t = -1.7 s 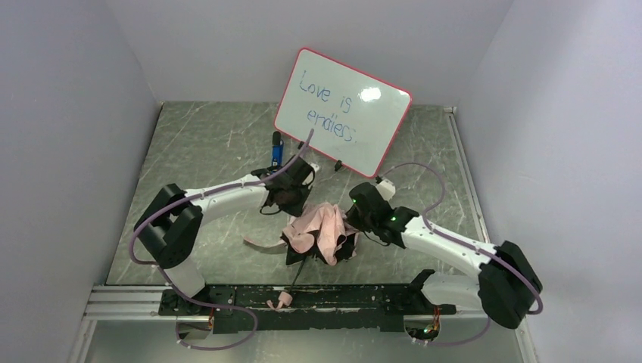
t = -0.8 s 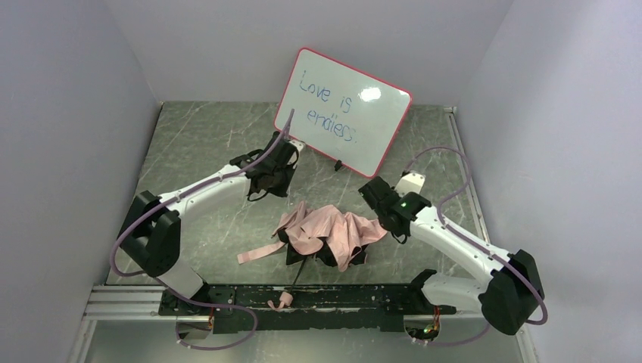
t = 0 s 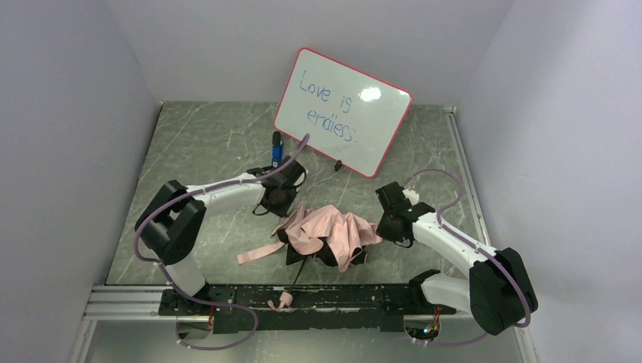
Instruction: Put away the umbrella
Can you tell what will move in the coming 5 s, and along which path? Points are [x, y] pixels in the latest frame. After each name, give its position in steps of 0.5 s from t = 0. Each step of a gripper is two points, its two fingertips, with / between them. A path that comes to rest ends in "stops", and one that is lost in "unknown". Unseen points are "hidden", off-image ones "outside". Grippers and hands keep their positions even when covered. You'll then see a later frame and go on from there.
pink and black folding umbrella: [323, 239] [320, 239] [313, 236] [311, 230] [313, 236] [315, 240] [315, 240] [315, 240] [310, 243] [303, 247] [303, 247]
robot's left gripper: [281, 213]/[283, 214] [305, 219]/[306, 219] [333, 215]/[334, 216] [336, 211]/[337, 212] [303, 156]/[303, 156] [228, 184]/[228, 184] [226, 216]/[226, 216] [238, 231]/[238, 231] [263, 231]/[263, 231] [276, 233]/[276, 233] [265, 202]/[267, 203]
robot's right gripper: [382, 235]/[383, 235] [349, 247]/[349, 247] [330, 248]/[330, 248] [328, 245]/[328, 245] [350, 235]/[350, 235] [371, 213]/[371, 213] [356, 225]/[356, 225] [350, 227]/[350, 227] [339, 229]/[339, 229] [330, 232]/[330, 232] [347, 219]/[354, 219]

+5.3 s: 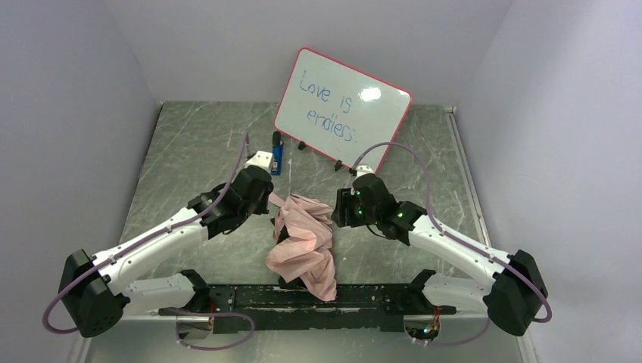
robot's left gripper: [261, 196]/[267, 197] [249, 192]/[259, 192] [248, 179]/[263, 180] [260, 176]/[271, 178] [254, 178]/[266, 181] [240, 179]/[266, 187] [237, 184]/[263, 191] [245, 186]/[269, 196] [246, 186]/[269, 199] [248, 185]/[270, 198] [257, 182]/[277, 197]
robot's right gripper: [333, 216]/[347, 214] [324, 217]/[338, 214] [324, 231]/[337, 228] [325, 229]/[343, 224] [317, 211]/[338, 197] [306, 207]/[322, 186] [312, 223]/[318, 194] [315, 237]/[313, 208] [320, 255]/[317, 228] [317, 254]/[314, 232] [312, 244]/[312, 237]

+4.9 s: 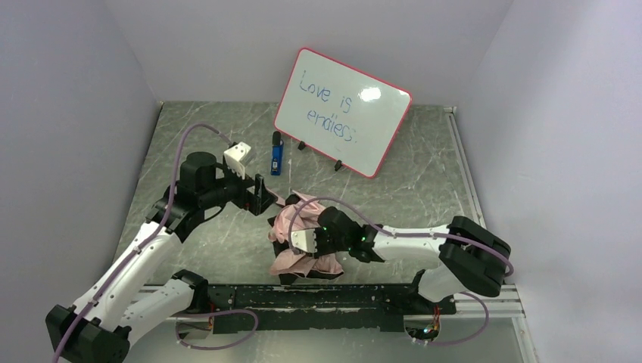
robot's left gripper: [256, 182]/[277, 197] [278, 201]/[293, 221] [278, 203]/[286, 232] [285, 213]/[288, 242] [293, 225]/[293, 253] [294, 228]/[293, 253] [295, 226]/[295, 240] [292, 225]/[291, 239] stops
robot's right gripper: [312, 244]/[312, 236] [313, 243]/[312, 237] [313, 244]/[312, 239] [313, 244]/[312, 239] [313, 244]/[312, 239] [313, 245]/[313, 240] [315, 256]/[316, 239] [326, 241]/[338, 223] [334, 194]/[354, 181] [312, 220]/[323, 202] [309, 248]/[317, 229]

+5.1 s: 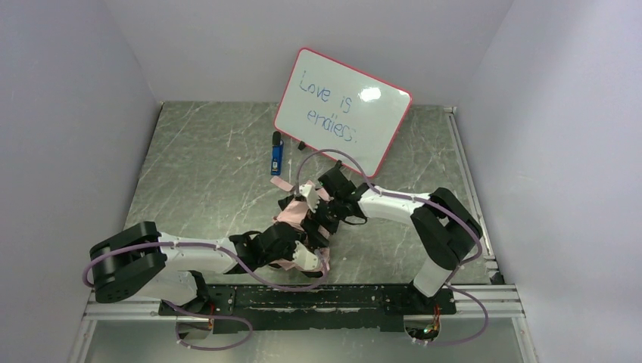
pink and black folding umbrella: [304, 230] [304, 231] [302, 234] [300, 238] [298, 242] [299, 242] [299, 242] [299, 242] [300, 242] [299, 240] [295, 235]
robot's left gripper: [292, 224]/[291, 236] [289, 214]/[290, 236] [269, 198]/[282, 222] [272, 203]/[286, 228] [279, 217]/[287, 247] [273, 192]/[288, 223] [281, 186]/[295, 209] [261, 197]/[283, 208] [266, 216]/[285, 219] [271, 221]/[272, 221] [261, 218]/[261, 218]

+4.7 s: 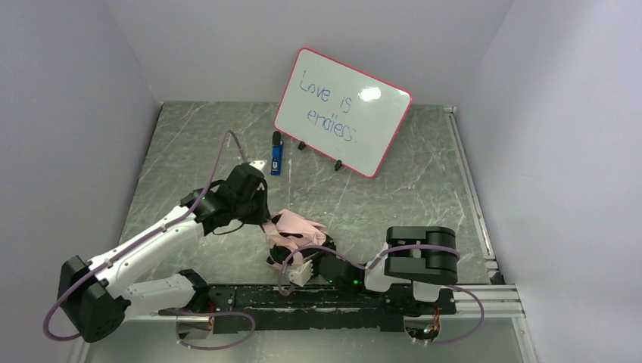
pink and black folding umbrella: [298, 239] [294, 233] [294, 225] [293, 223] [293, 223] [293, 223] stops
robot's left gripper: [270, 216]/[270, 216] [258, 221]/[258, 221] [259, 235]/[260, 235] [257, 236]/[257, 236] [257, 245]/[258, 246] [256, 238]/[258, 250] [263, 192]/[276, 203] [282, 193]/[288, 214] [290, 204]/[288, 229] [287, 222]/[284, 247] [292, 224]/[288, 248]
robot's right gripper: [312, 239]/[311, 231] [309, 234]/[309, 226] [308, 227]/[308, 218] [307, 225]/[307, 217] [307, 225]/[307, 216] [306, 224]/[307, 216] [307, 225]/[306, 217] stops

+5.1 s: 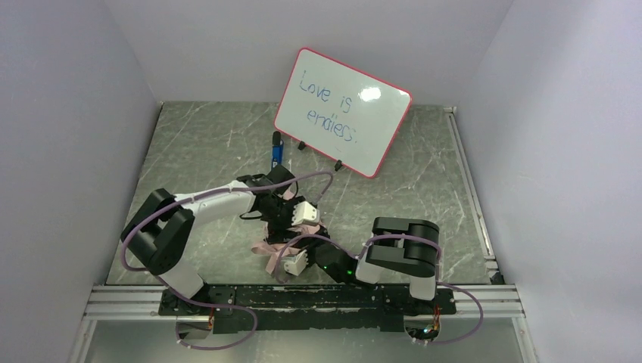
pink and black folding umbrella: [292, 228] [295, 227] [297, 226] [300, 223] [301, 218] stops
robot's left gripper: [293, 225]/[289, 248] [294, 231]/[292, 242] [296, 229]/[295, 240] [295, 220]/[297, 231] [295, 214]/[298, 225] stops
robot's right gripper: [307, 229]/[306, 222] [308, 229]/[307, 223] [317, 244]/[315, 231] [313, 269]/[311, 254] [274, 263]/[273, 248] [264, 241]/[262, 227] [266, 233]/[266, 231] [286, 254]/[286, 254] [307, 279]/[307, 279] [305, 294]/[305, 293] [300, 274]/[302, 250]

